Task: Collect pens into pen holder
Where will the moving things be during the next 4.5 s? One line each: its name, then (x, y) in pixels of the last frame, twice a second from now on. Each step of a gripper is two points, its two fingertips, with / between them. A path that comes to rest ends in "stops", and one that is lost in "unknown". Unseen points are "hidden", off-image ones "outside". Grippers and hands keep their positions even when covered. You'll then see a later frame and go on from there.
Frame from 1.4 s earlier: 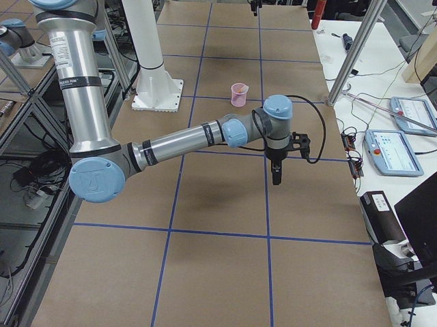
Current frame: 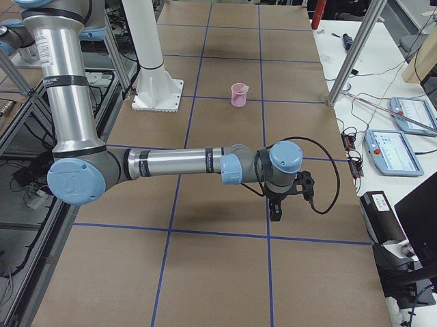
robot's right gripper: (270, 193)/(272, 217) (266, 197)/(267, 221) (269, 198)/(271, 221) (268, 200)/(269, 223) (265, 201)/(266, 224) (266, 202)/(268, 225) (263, 203)/(267, 226) (261, 201)/(264, 224) stops

